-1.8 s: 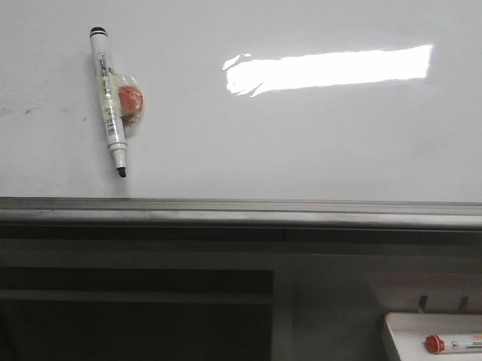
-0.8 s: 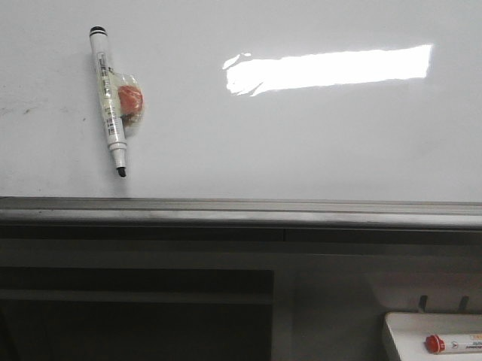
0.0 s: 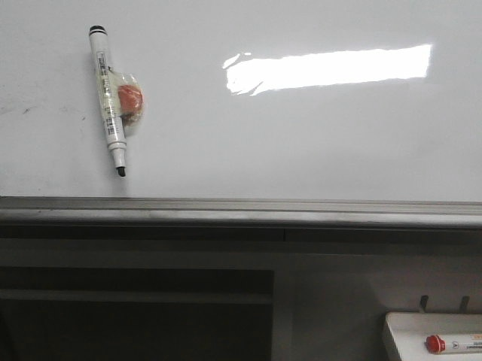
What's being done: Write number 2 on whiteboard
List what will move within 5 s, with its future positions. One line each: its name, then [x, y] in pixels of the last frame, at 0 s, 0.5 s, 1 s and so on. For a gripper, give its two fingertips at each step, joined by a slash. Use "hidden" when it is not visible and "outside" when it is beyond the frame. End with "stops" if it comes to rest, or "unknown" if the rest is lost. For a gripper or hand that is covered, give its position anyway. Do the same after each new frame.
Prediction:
black-tipped white marker with taped red magnet: [110, 100] [110, 100] [110, 100] [110, 100] [110, 100] [147, 60] [185, 20] [187, 8] [184, 10] [171, 5] [154, 0]
black robot gripper: outside outside outside [123, 104]/[75, 129] [139, 126]/[93, 151] [152, 117]/[131, 117] [166, 109]/[170, 83] [158, 112]/[174, 76] [151, 115]/[169, 78] [148, 103]/[166, 64] [143, 92]/[160, 50]

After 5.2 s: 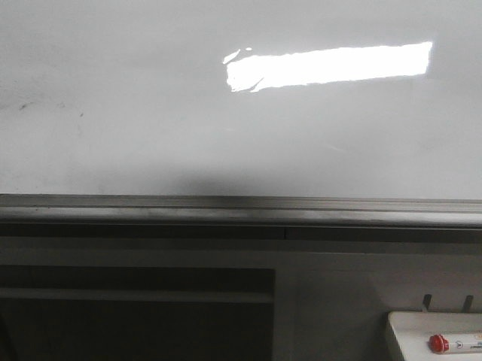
black-tipped white marker with taped red magnet: hidden [179, 0] [187, 17] [262, 20] [256, 71] [265, 87] [408, 46] hidden [26, 0] hidden hidden
black robot gripper: outside outside [185, 9]/[207, 4] outside [251, 54]/[275, 51] [259, 70]/[283, 67] [406, 27]/[430, 22] outside outside outside outside

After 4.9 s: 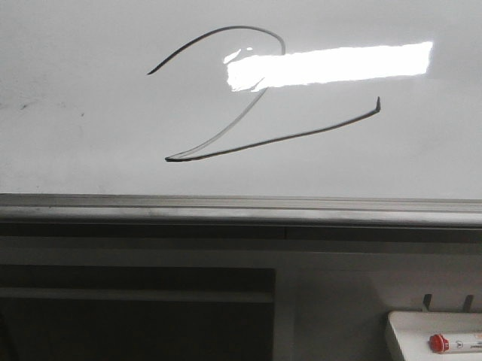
black robot gripper: outside outside outside outside [87, 32]/[59, 34] [96, 31]/[59, 32] [106, 25]/[57, 29] [116, 15]/[54, 25] outside outside outside

